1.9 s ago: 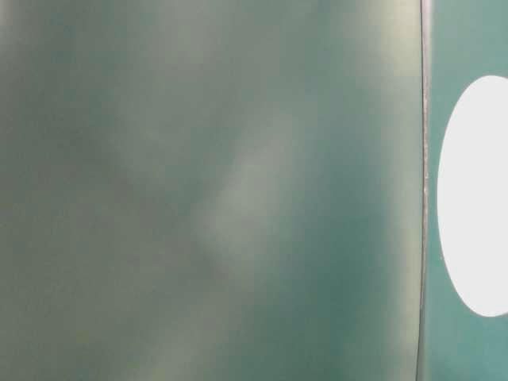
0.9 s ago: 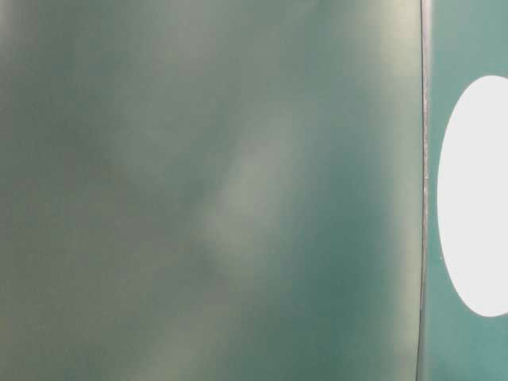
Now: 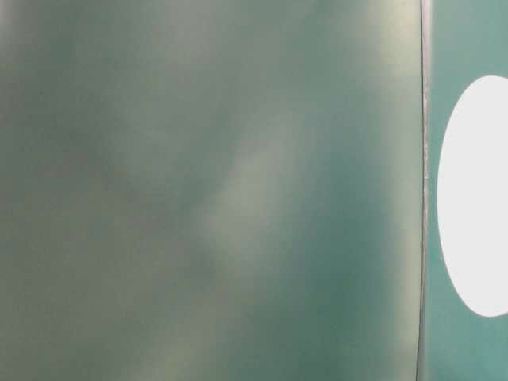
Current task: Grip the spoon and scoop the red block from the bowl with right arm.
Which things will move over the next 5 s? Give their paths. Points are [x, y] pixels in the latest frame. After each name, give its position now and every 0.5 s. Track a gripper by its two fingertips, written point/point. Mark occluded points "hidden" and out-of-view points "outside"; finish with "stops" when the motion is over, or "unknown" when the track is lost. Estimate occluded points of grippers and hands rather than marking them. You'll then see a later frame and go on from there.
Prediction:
red plastic spoon: hidden hidden hidden [392, 48] [334, 64] [330, 90] [383, 114] [432, 117] [466, 106] [477, 120] [481, 144]
black robot gripper: outside outside outside outside outside [285, 20]/[278, 25] [322, 51]/[314, 58] [361, 67]/[354, 77] [394, 67]/[386, 77] [415, 87]/[408, 98] [427, 113]/[420, 123]

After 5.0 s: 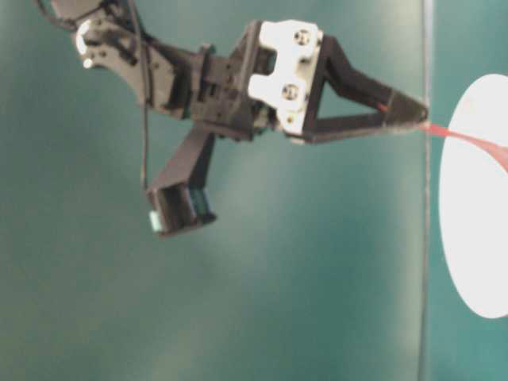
red plastic spoon: [481, 145] [476, 197] [474, 205] [473, 211] [474, 202] [466, 206] [442, 192] [415, 176] [375, 162] [336, 159] [334, 160]
small red-orange block: hidden [506, 268] [506, 272] [506, 278] [505, 274] [486, 272] [452, 248] [416, 224] [375, 204] [335, 203] [332, 204]
black robot gripper: [427, 114]/[421, 124] [412, 157]/[409, 165] [413, 163]/[411, 170] [415, 169]/[413, 174] [418, 157]/[415, 163] [407, 147]/[403, 152] [391, 123]/[385, 128] [372, 100]/[365, 105] [338, 83]/[332, 87] [305, 80]/[299, 84] [303, 81]/[297, 85]

